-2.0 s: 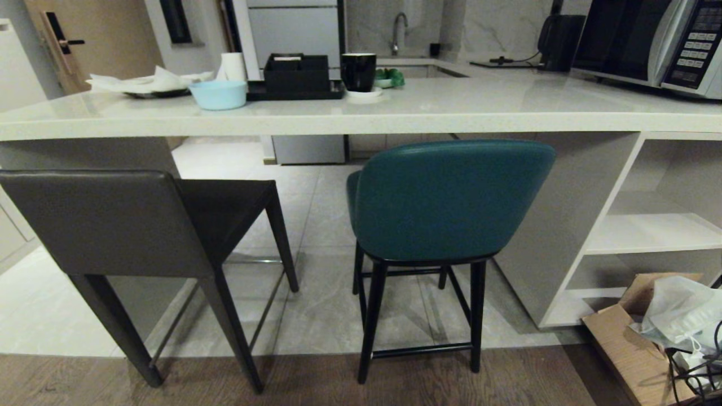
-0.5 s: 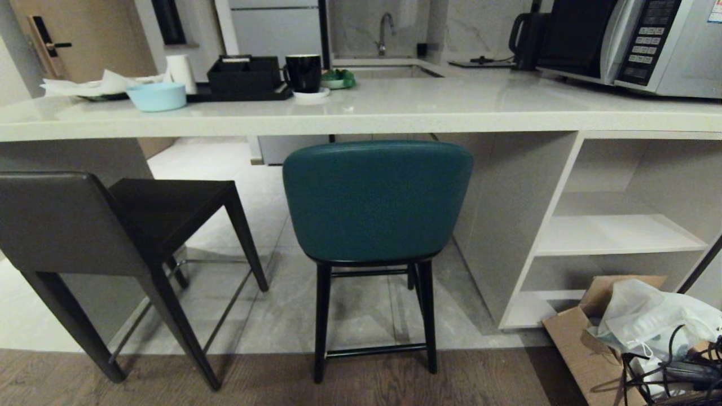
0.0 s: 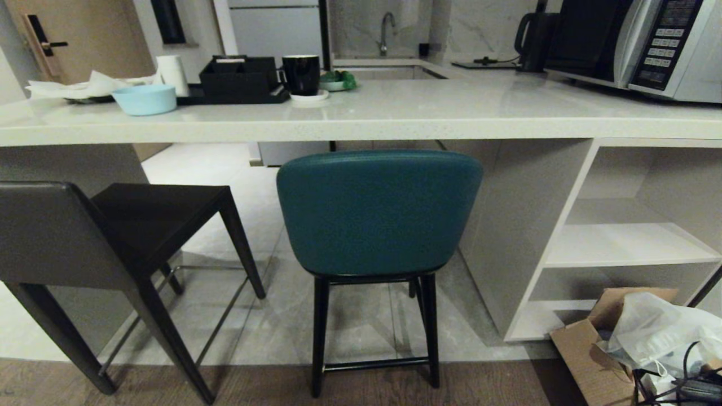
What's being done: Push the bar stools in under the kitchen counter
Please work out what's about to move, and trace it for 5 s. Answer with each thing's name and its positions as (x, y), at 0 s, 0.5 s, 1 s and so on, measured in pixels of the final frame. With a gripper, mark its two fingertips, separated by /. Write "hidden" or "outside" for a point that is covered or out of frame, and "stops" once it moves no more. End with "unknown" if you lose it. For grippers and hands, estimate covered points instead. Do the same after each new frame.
teal bar stool: (377, 239) (384, 272) (390, 304) (393, 312) (395, 320) stops
robot's left gripper: outside outside outside outside outside (106, 292)/(109, 292) (193, 247)/(195, 247) (230, 250)/(232, 250) (251, 244)/(252, 244) (266, 246)/(267, 246) (261, 260)/(263, 260)
robot's right gripper: outside outside outside outside outside (683, 305)/(685, 305) (597, 265)/(598, 265) (541, 253)/(542, 253) (517, 237)/(517, 237) (509, 229)/(510, 230) (501, 233)/(502, 233)

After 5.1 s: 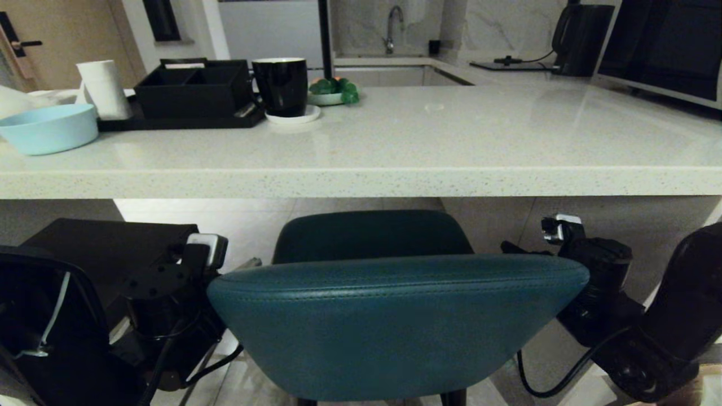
teal bar stool: (393, 321) (390, 327) (391, 327) (392, 325) (393, 318) (394, 311) (398, 318) (402, 326) (406, 335) stops
robot's left gripper: (260, 264)/(262, 264) (257, 269)/(258, 269) (258, 269)/(260, 269) (260, 269)/(262, 269) (264, 262)/(266, 262) (266, 237)/(268, 237) (274, 245)/(275, 245) (280, 274)/(282, 274) (278, 271)/(279, 271) (277, 274)/(278, 275) (268, 274)/(270, 274)
robot's right gripper: (502, 238)/(503, 238) (506, 256)/(506, 256) (501, 257)/(502, 257) (502, 257)/(503, 257) (500, 256)/(501, 256) (517, 242)/(518, 242) (522, 237)/(523, 237) (517, 243)/(518, 243) (517, 268)/(518, 268) (515, 270)/(516, 270) (513, 273)/(514, 273)

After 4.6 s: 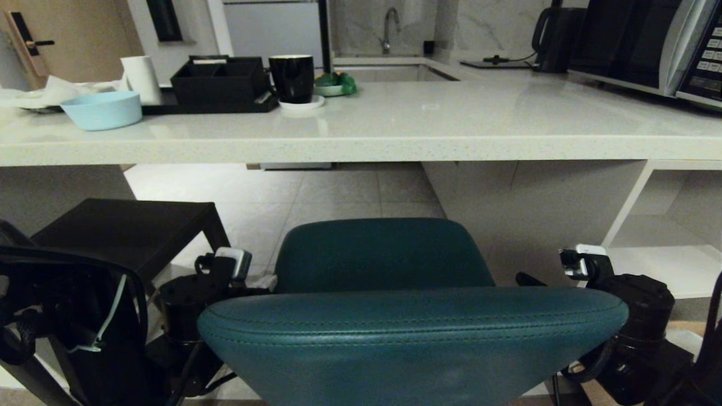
robot's left gripper: (276, 275)/(278, 275) (267, 274)/(269, 274) (268, 276)/(269, 276) (270, 279)/(272, 279) (275, 282)/(276, 282) (274, 282)/(276, 282) (257, 276)/(258, 276) (230, 275)/(232, 275) (256, 273)/(258, 273) (256, 264)/(258, 264) (261, 259)/(262, 259)
robot's right gripper: (516, 269)/(517, 269) (512, 280)/(513, 280) (511, 285)/(512, 285) (513, 283)/(514, 283) (514, 283)/(515, 283) (513, 283)/(514, 283) (530, 275)/(531, 275) (607, 273)/(608, 273) (621, 300)/(622, 300) (586, 344)/(587, 344) (575, 358)/(576, 357)

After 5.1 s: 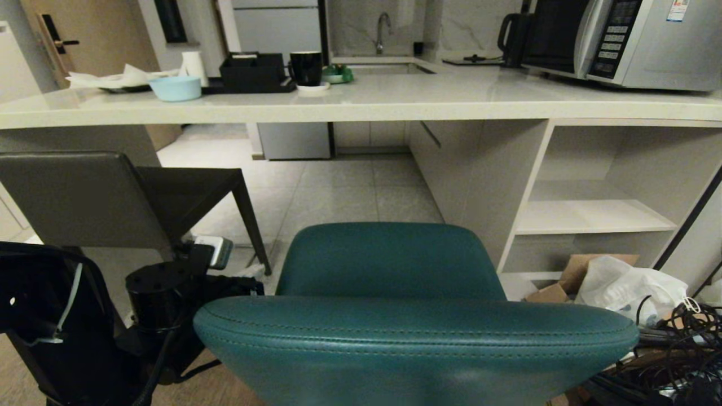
teal bar stool: (410, 339) (393, 328) (376, 316) (381, 313) (386, 311) (389, 309) (389, 308) (389, 308) (388, 299) stops
robot's left gripper: (263, 261)/(265, 262) (262, 258)/(264, 259) (258, 252)/(260, 252) (273, 249)/(274, 249) (272, 244)/(273, 244) (262, 243)/(264, 243) (267, 241)/(269, 241) (267, 243)/(269, 243) (269, 241)/(270, 241) (272, 241)/(274, 242) (236, 225)/(237, 225)
robot's right gripper: (572, 360)/(573, 359) (541, 339)/(541, 339) (527, 291)/(527, 291) (525, 263)/(526, 263) (522, 259)/(523, 259) (557, 280)/(558, 279) (558, 297)/(558, 297) (534, 279)/(535, 278) (520, 265)/(521, 265) (521, 263)/(522, 263) (552, 242)/(553, 242)

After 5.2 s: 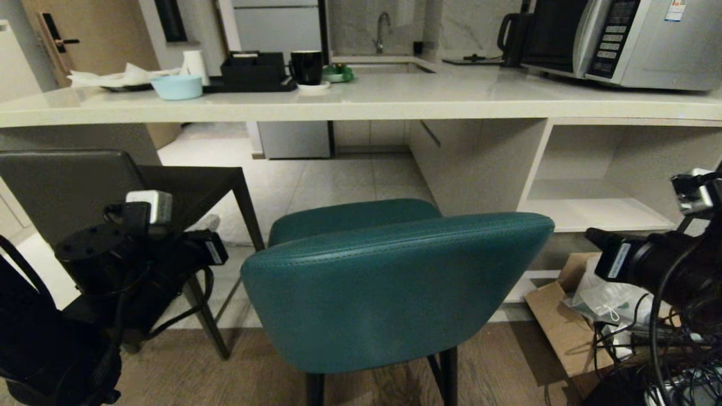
robot's left gripper: (218, 212)/(219, 212) (174, 195)/(176, 195) (15, 229)/(18, 229) outside outside outside outside stops
robot's right gripper: (586, 224)/(588, 224) (669, 205)/(670, 206) outside outside outside outside outside stops

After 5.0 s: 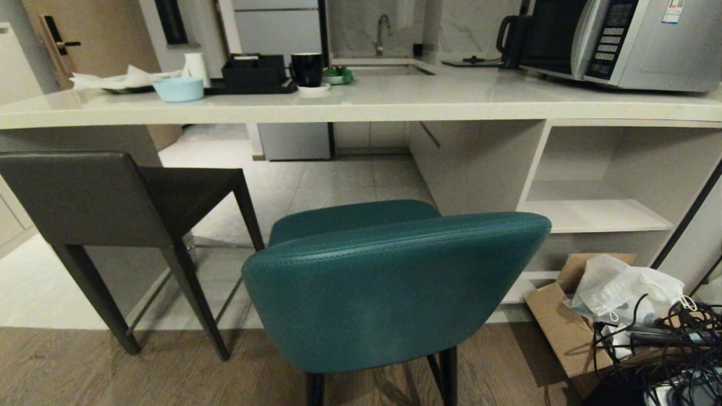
teal bar stool: (387, 295) (387, 295) (387, 295) (387, 295) (387, 295) (387, 295) (387, 295) (387, 295) (387, 295) (387, 294) (384, 277)

